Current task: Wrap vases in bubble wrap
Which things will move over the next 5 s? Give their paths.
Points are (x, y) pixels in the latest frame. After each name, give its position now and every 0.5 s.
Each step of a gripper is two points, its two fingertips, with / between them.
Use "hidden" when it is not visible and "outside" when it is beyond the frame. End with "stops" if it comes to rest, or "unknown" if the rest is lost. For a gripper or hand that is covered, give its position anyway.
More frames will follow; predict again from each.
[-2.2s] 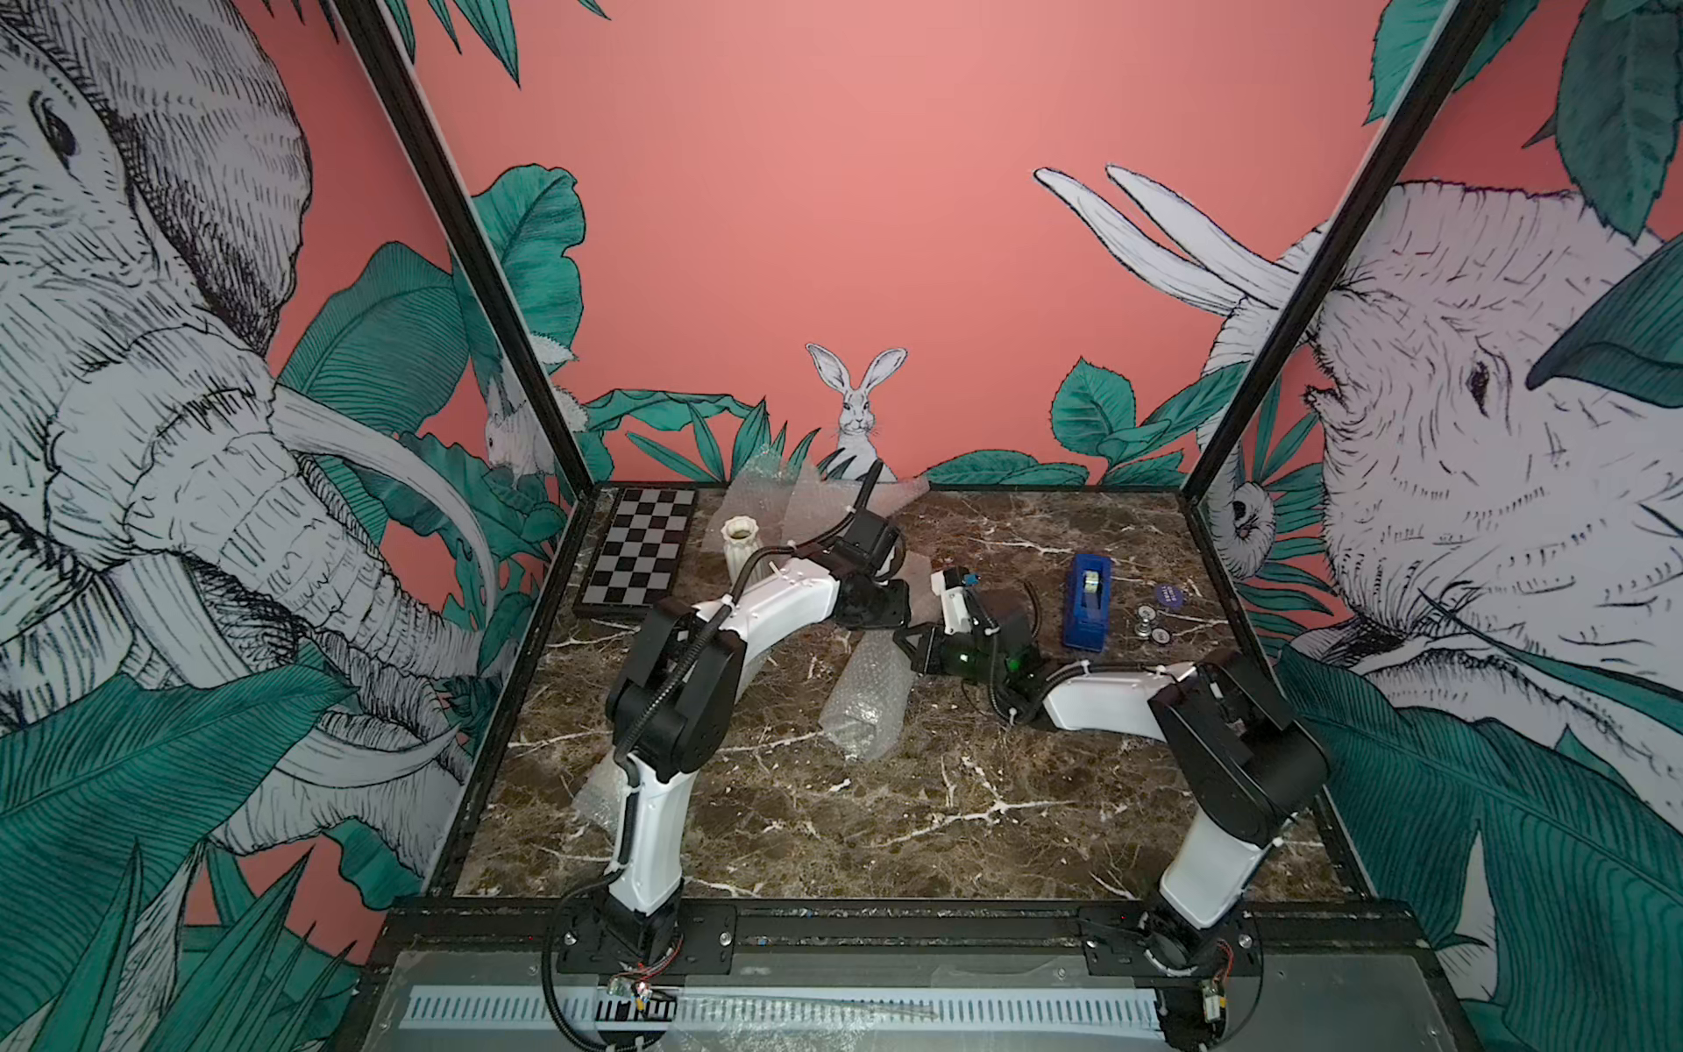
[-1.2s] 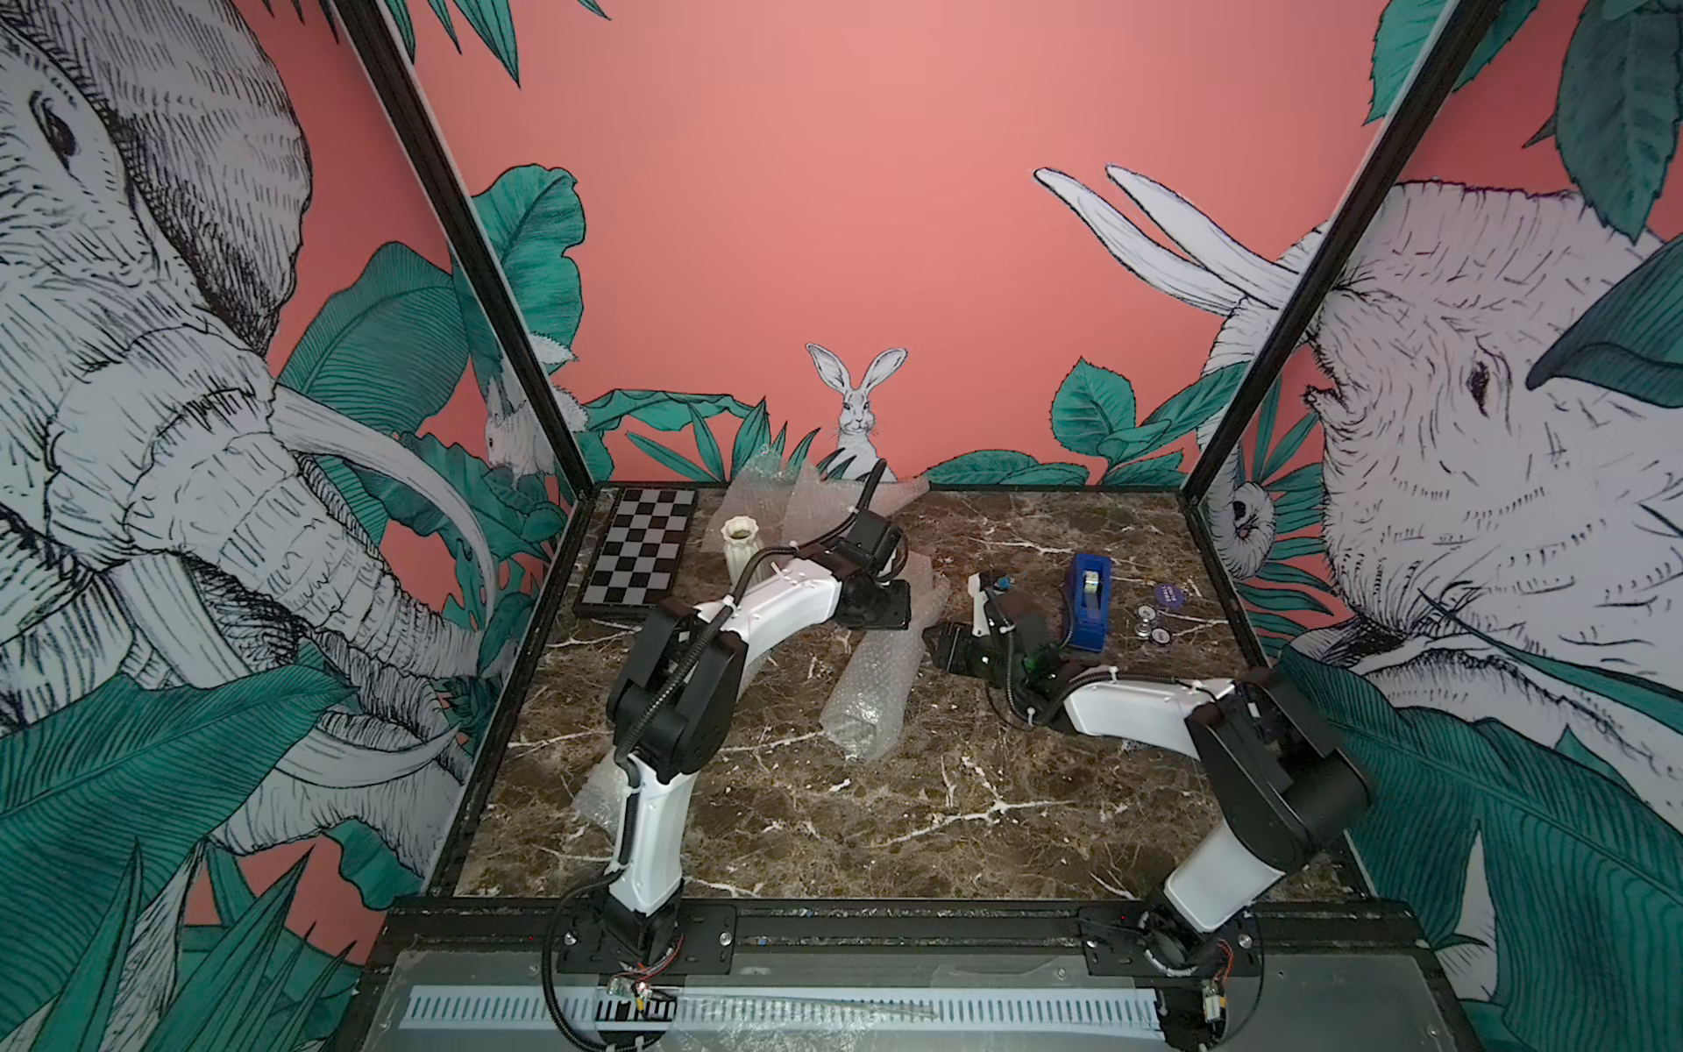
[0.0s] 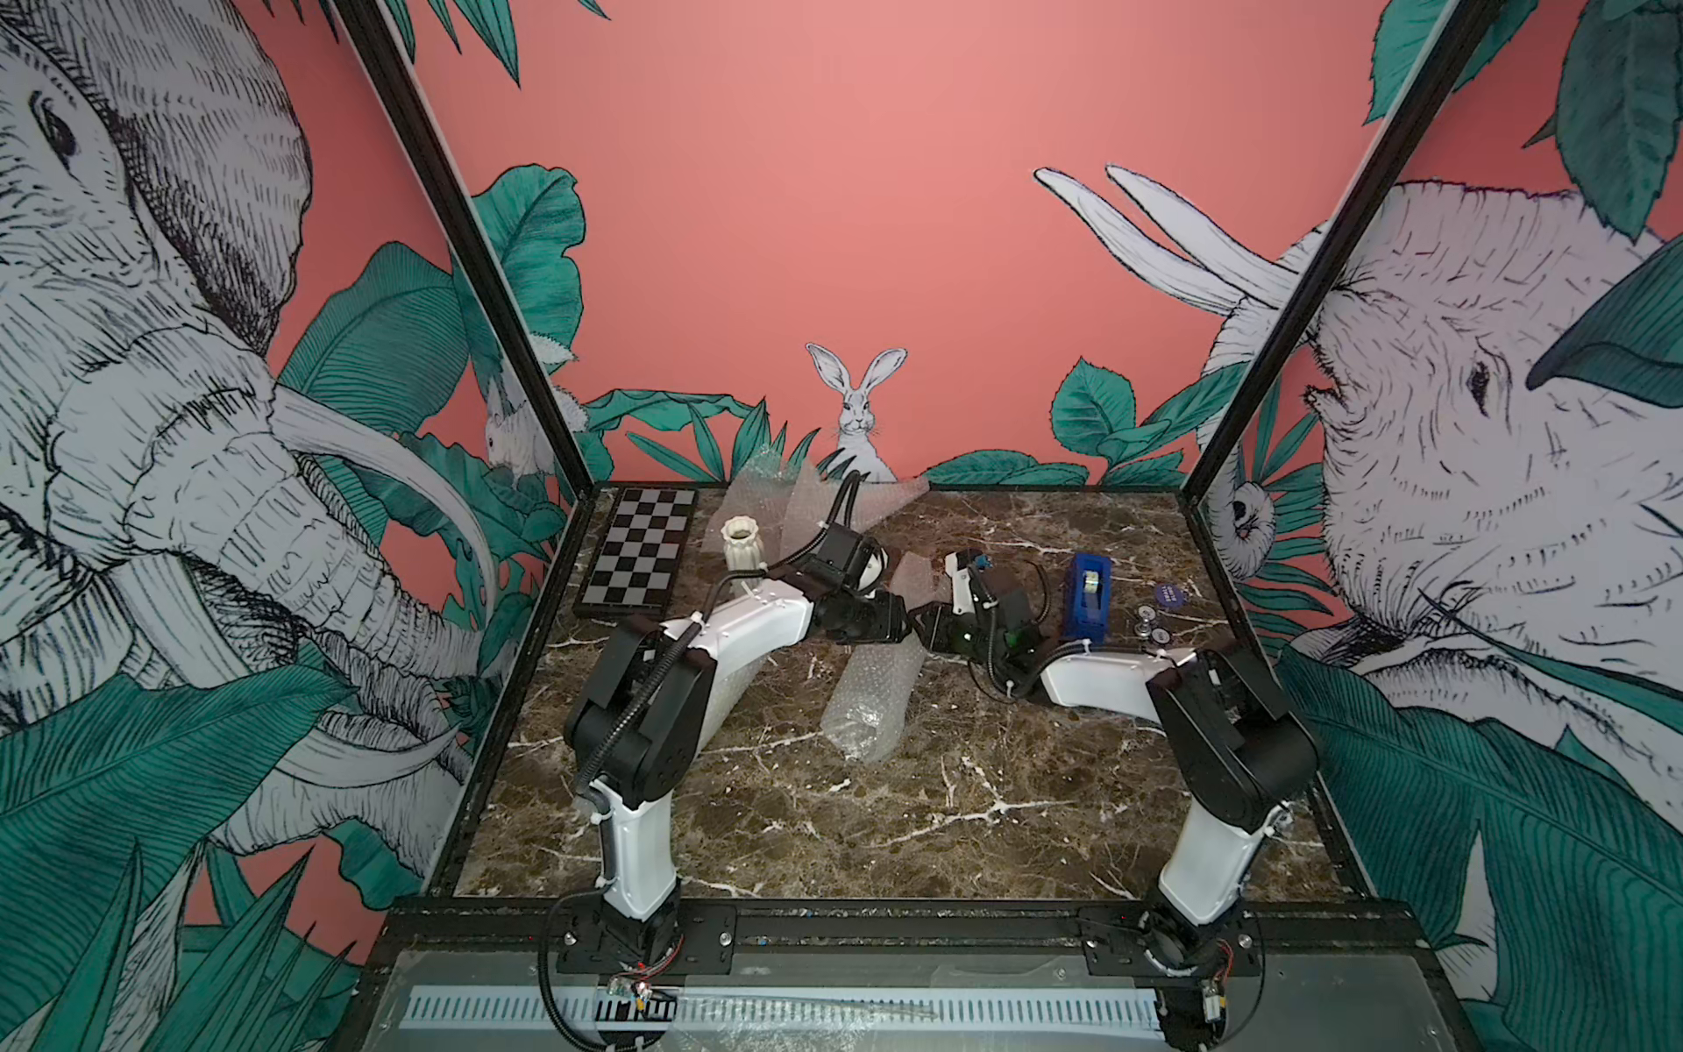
robot's right gripper: (908, 615)/(919, 617) (904, 612)/(909, 613) (917, 597)/(937, 599) (1080, 568)/(1099, 579) (1100, 590)/(1111, 601) (1088, 596)/(1094, 603) (1085, 597)/(1088, 601) (1090, 596)/(1090, 596) (1101, 611)/(1101, 611) (1087, 654)/(1087, 654) (1065, 650)/(1065, 650)

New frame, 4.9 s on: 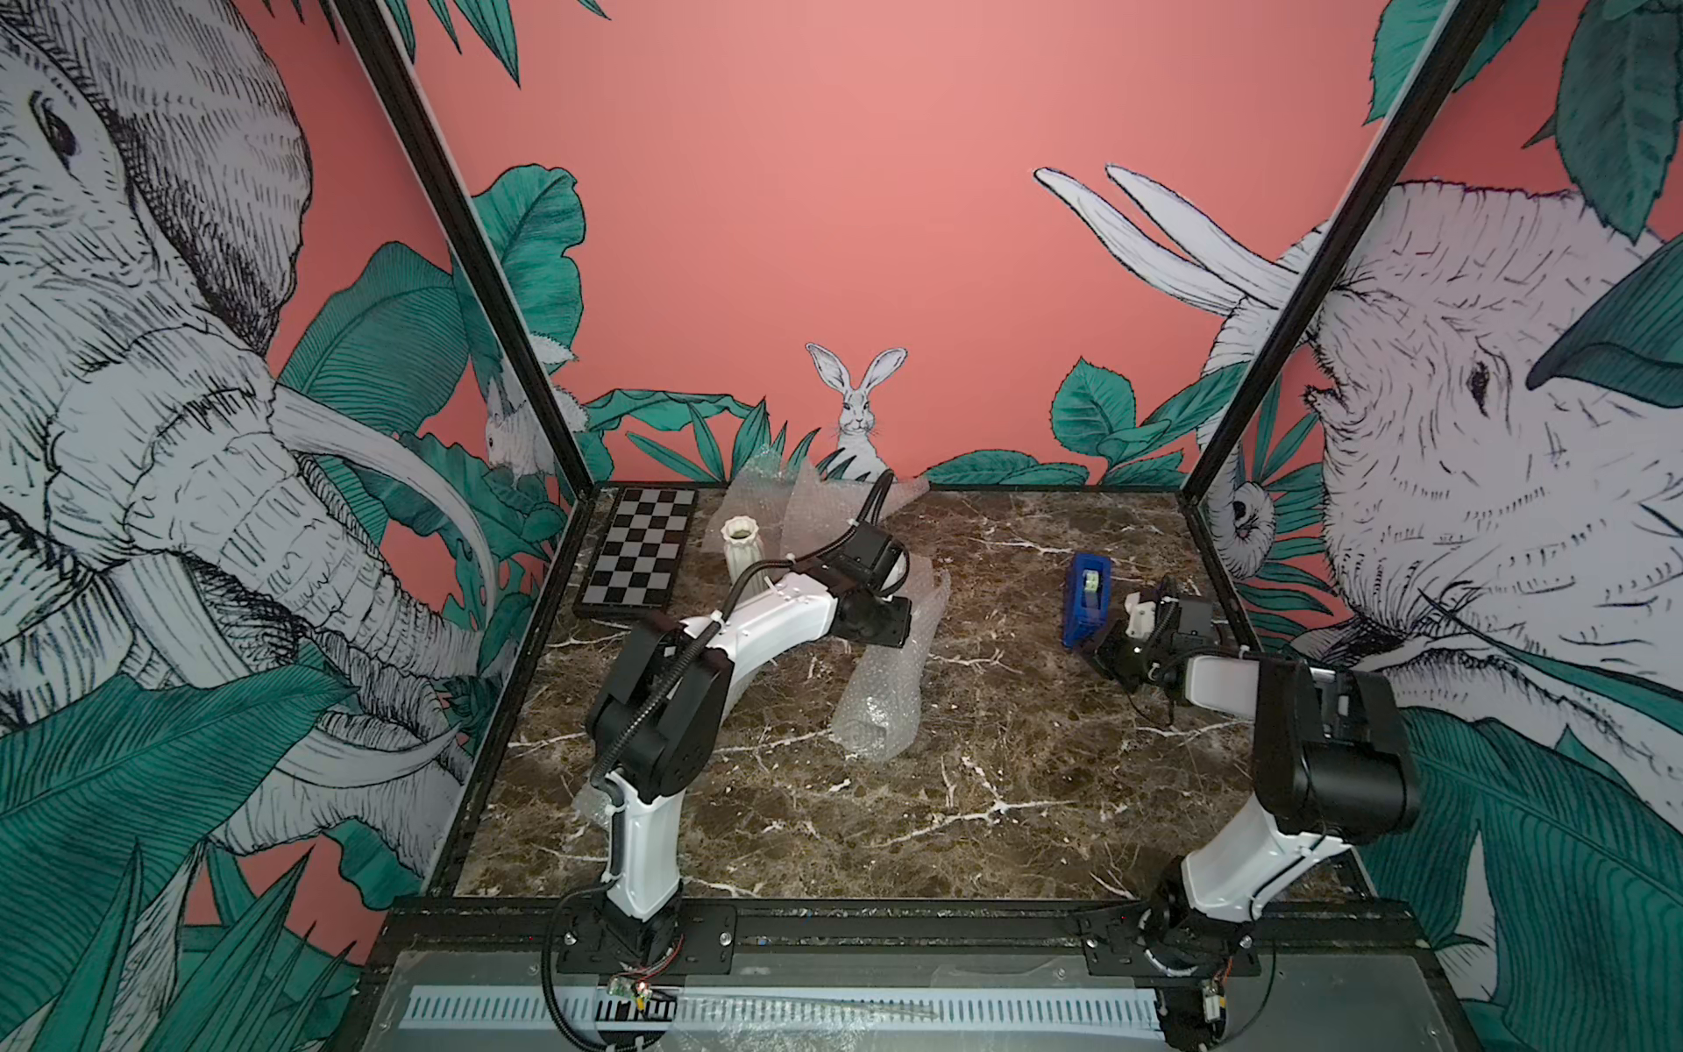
bubble-wrapped vase: (889, 665) (891, 668) (899, 673) (902, 673) (902, 673) (902, 673) (902, 673) (902, 673) (902, 673) (910, 676) (923, 686)
robot's left gripper: (887, 633)/(909, 635) (891, 632)/(912, 636) (910, 638)/(930, 645) (915, 641)/(935, 648) (918, 641)/(938, 649) (919, 642)/(938, 649) (920, 643)/(939, 650) (920, 643)/(939, 650) (920, 644)/(938, 651) (925, 645)/(942, 652) (932, 650)/(949, 656)
robot's right gripper: (1072, 643)/(1072, 643) (1003, 634)/(1003, 634) (950, 638)/(951, 638) (946, 639)/(946, 639) (944, 636)/(945, 636) (941, 633)/(949, 633) (941, 629)/(959, 627) (940, 630)/(962, 631) (939, 624)/(958, 628) (939, 615)/(968, 626) (946, 617)/(973, 629)

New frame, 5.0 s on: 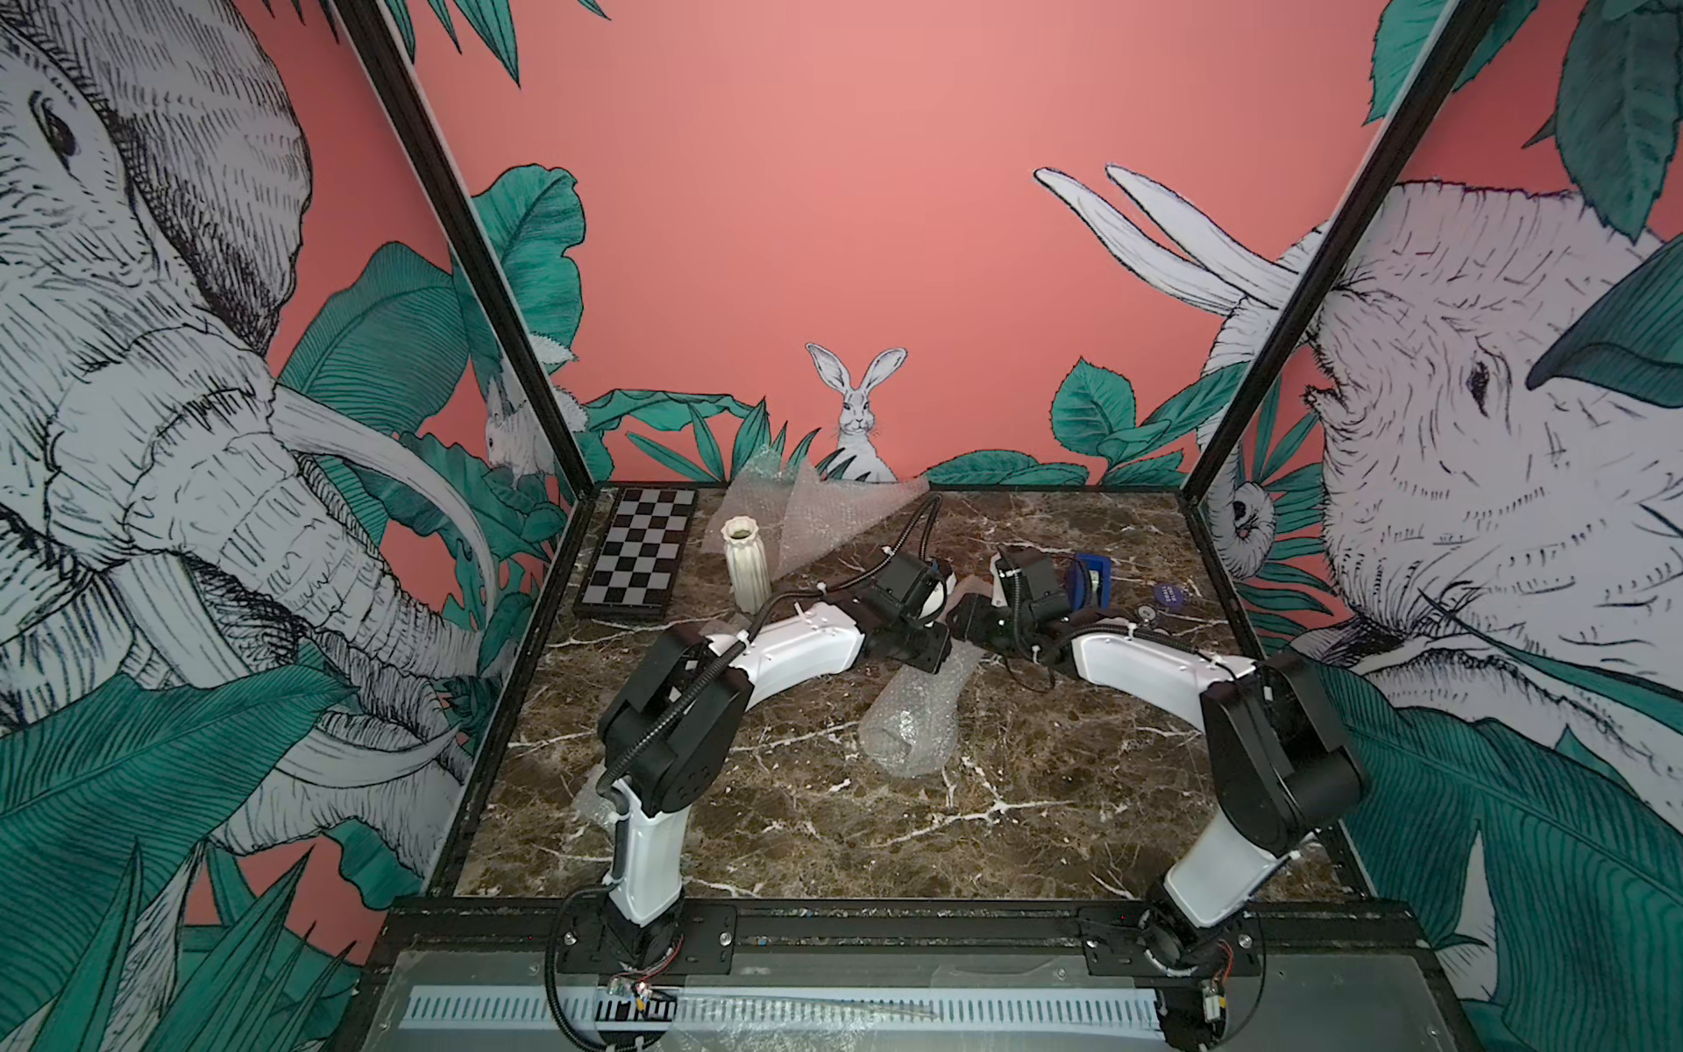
robot's left gripper: (932, 650)/(949, 656) (932, 651)/(949, 657) (932, 651)/(949, 657) (932, 651)/(948, 656) (932, 651)/(948, 657) (931, 650)/(950, 657) (923, 646)/(947, 651) (920, 635)/(947, 637) (928, 619)/(950, 619) stops

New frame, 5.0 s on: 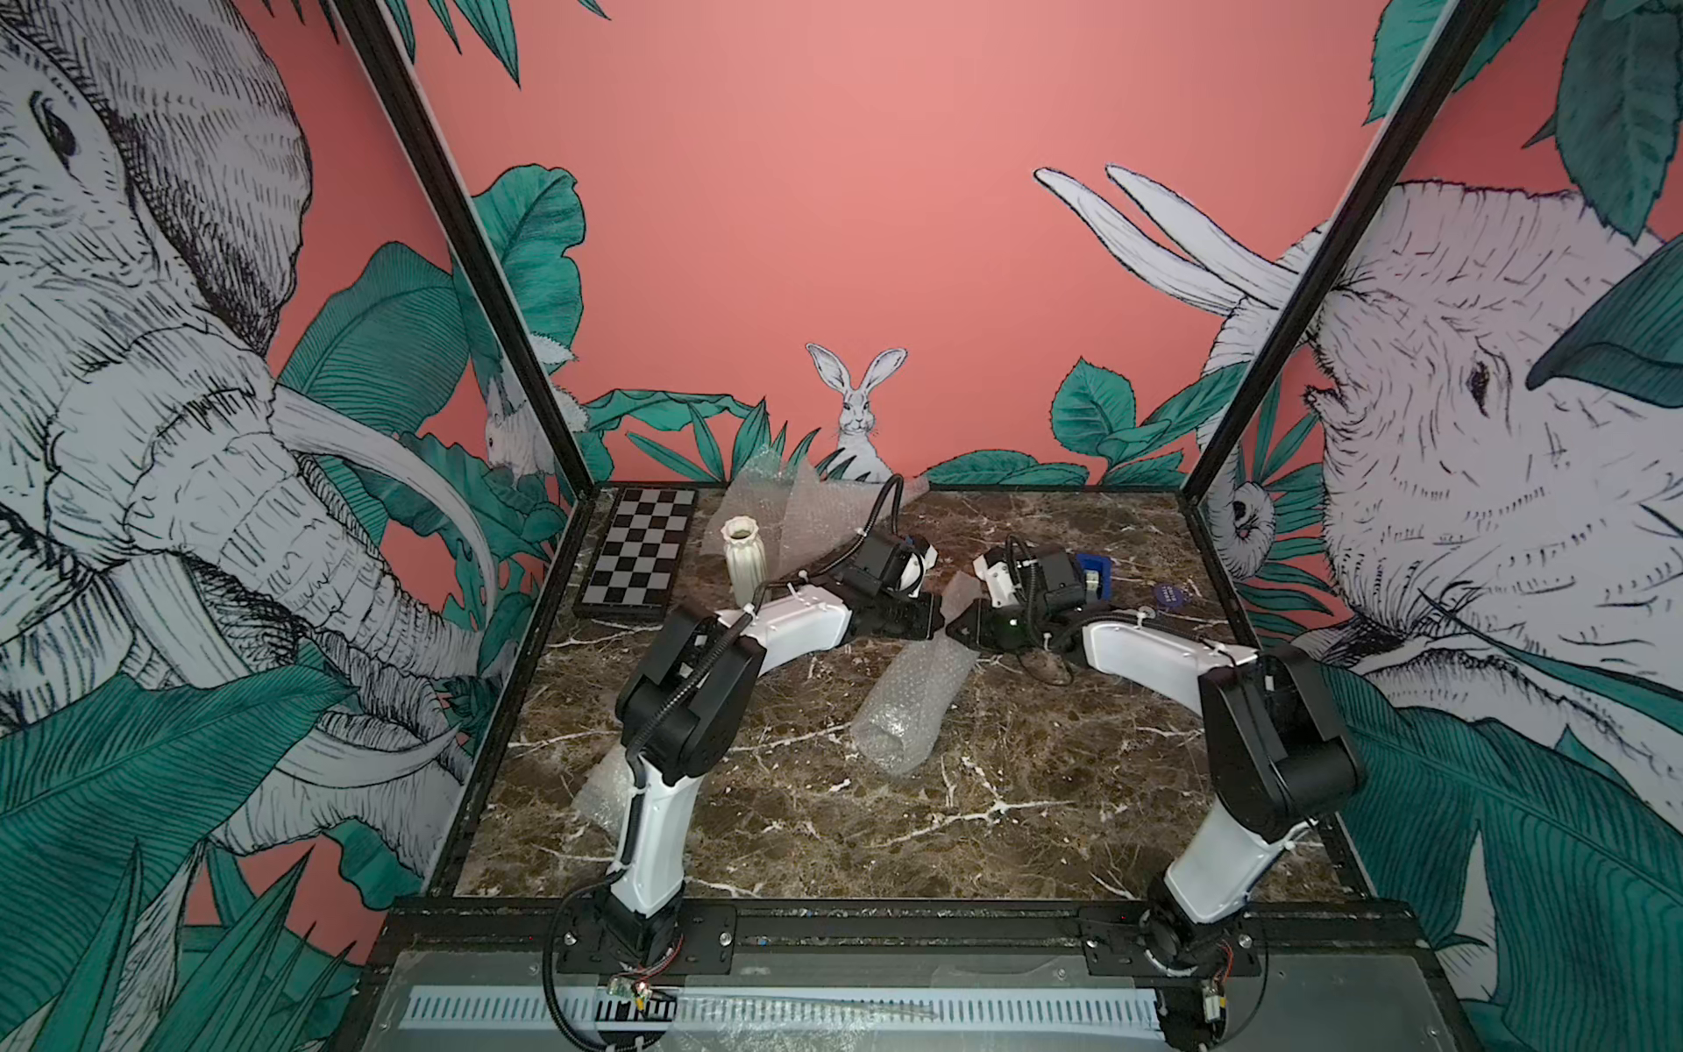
bubble-wrapped vase: (915, 681) (920, 681) (915, 681) (915, 681) (924, 683) (926, 686) (913, 686) (794, 744) (770, 738) stops
robot's left gripper: (942, 623)/(942, 623) (944, 622)/(944, 622) (938, 621)/(938, 621) (937, 622)/(939, 622) (912, 615)/(947, 620) (916, 655)/(969, 679) (894, 665)/(935, 688) (777, 717)/(823, 735) (742, 712)/(800, 726) (714, 654)/(785, 660) (654, 625)/(732, 623)
robot's right gripper: (948, 630)/(953, 631) (955, 629)/(967, 632) (959, 639)/(967, 641) (963, 662)/(970, 664) (983, 659)/(1003, 664) (986, 680)/(1016, 692) (995, 671)/(1031, 683) (991, 671)/(1027, 681) (965, 654)/(999, 663) (904, 582)/(933, 592) (832, 546)/(855, 561)

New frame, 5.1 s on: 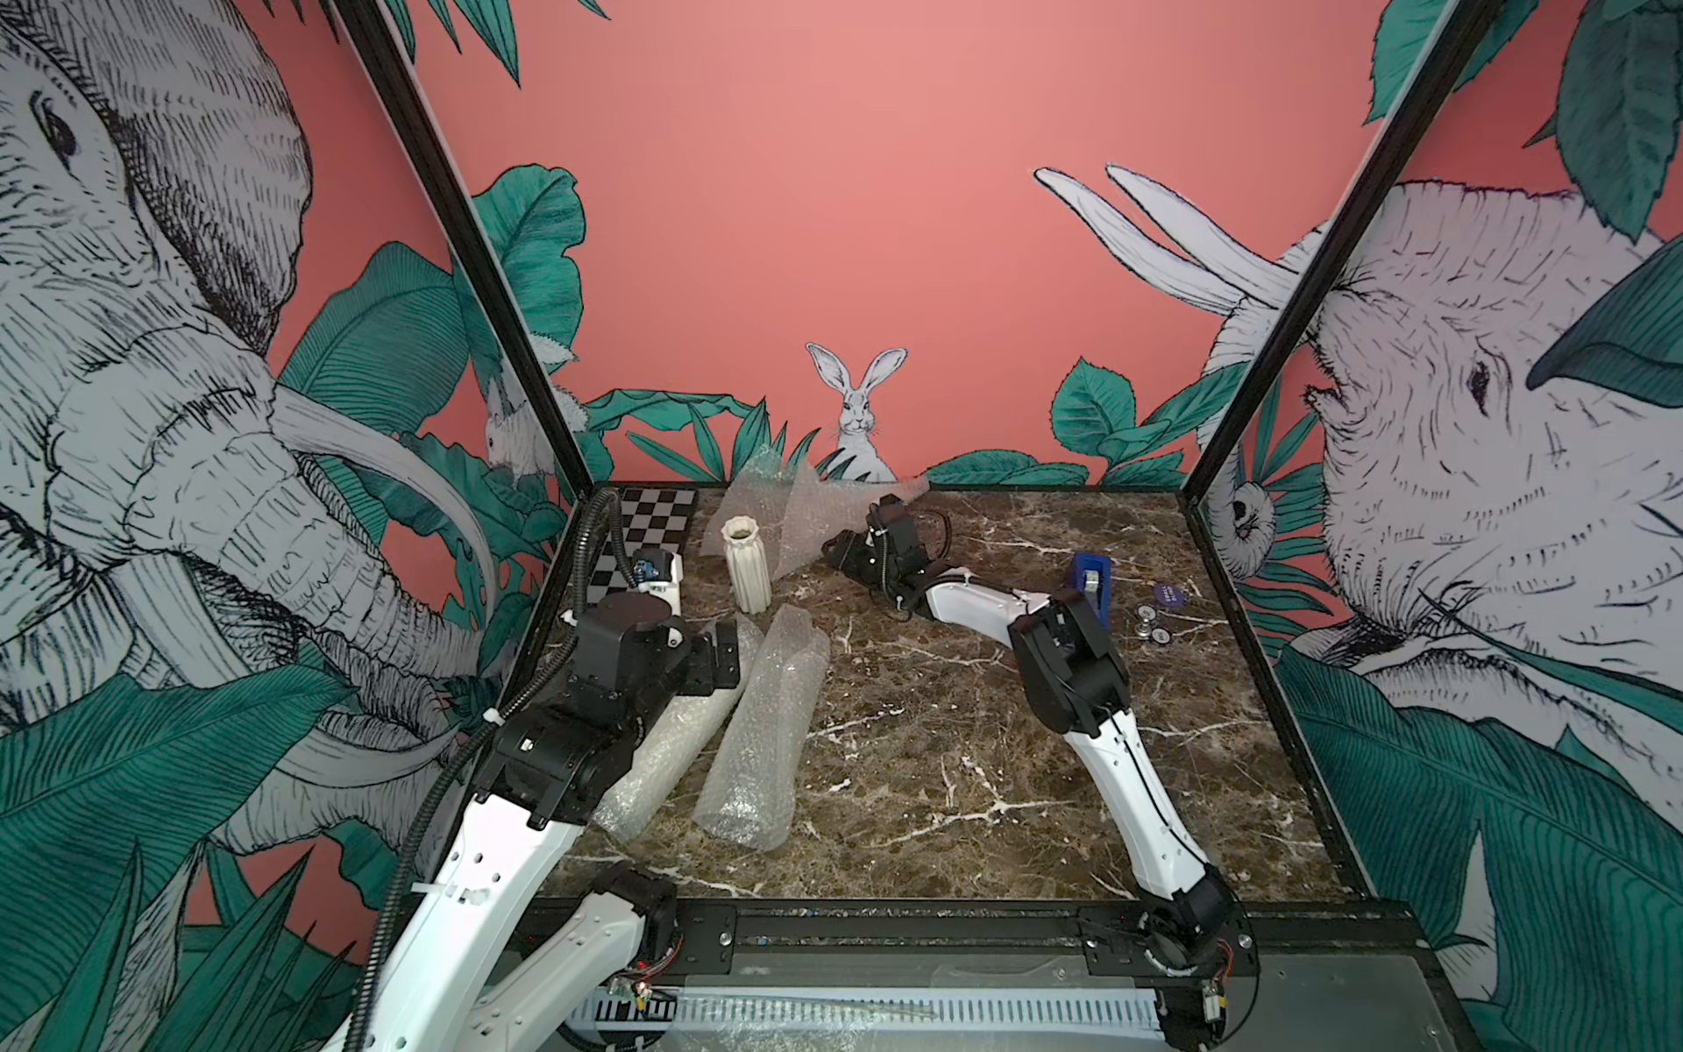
bubble wrap sheet: (802, 513) (860, 532) (917, 551) (946, 580) (930, 622) (924, 647) (927, 648) (947, 646) (974, 647) (973, 659) (968, 668)
robot's left gripper: (653, 625)/(732, 624) (661, 621)/(738, 621) (719, 628)/(786, 631) (813, 605)/(864, 607) (868, 633)/(907, 635) (865, 659)/(903, 657) (867, 664)/(903, 662) (872, 644)/(905, 643) (898, 591)/(929, 592) (904, 579)/(945, 584) (880, 637)/(922, 638)
robot's right gripper: (825, 546)/(846, 560) (815, 551)/(819, 553) (901, 524)/(901, 524) (971, 669)/(971, 669) (966, 657)/(1001, 667) (923, 598)/(960, 605) (940, 601)/(948, 603) (992, 649)/(992, 649) (965, 730)/(982, 732) (1034, 661)/(1068, 671) (1035, 707)/(1067, 719)

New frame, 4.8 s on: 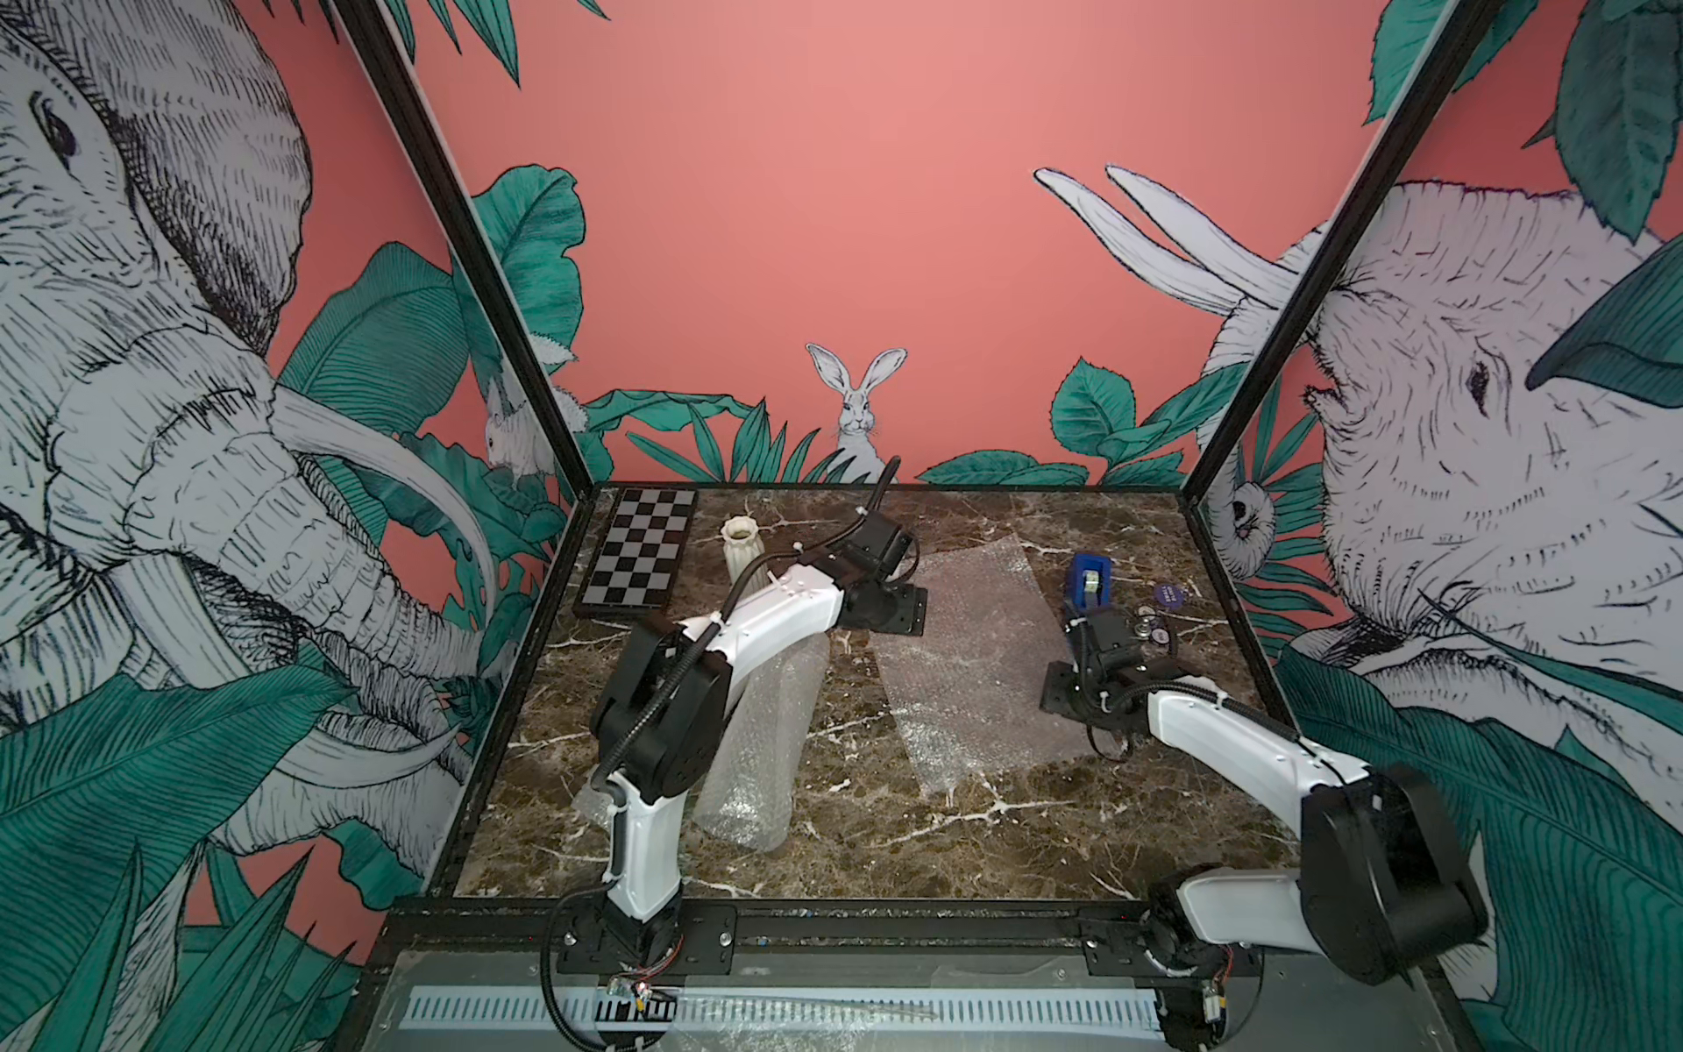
bubble wrap sheet: (976, 665) (957, 672) (939, 679) stops
white ribbed vase: (747, 565) (747, 565) (747, 565) (747, 565) (747, 565) (747, 565) (745, 565) (748, 561) (771, 535) (813, 500) (815, 500)
robot's left gripper: (876, 615)/(920, 617) (883, 638)/(924, 640) (878, 618)/(921, 624) (848, 567)/(906, 580) (693, 539)/(762, 536) (711, 552)/(770, 551) (726, 548)/(764, 547) (727, 546)/(762, 545) (747, 541)/(766, 540) (722, 525)/(773, 518) (768, 540)/(818, 530)
robot's right gripper: (1043, 689)/(1077, 701) (1016, 709)/(1047, 721) (985, 716)/(1027, 729) (1002, 671)/(1056, 679) (994, 658)/(1047, 665) (997, 667)/(1050, 674) (1001, 667)/(1053, 674) (1005, 669)/(1058, 676) (1002, 665)/(1055, 669) (1012, 650)/(1067, 655) (1007, 652)/(1062, 659)

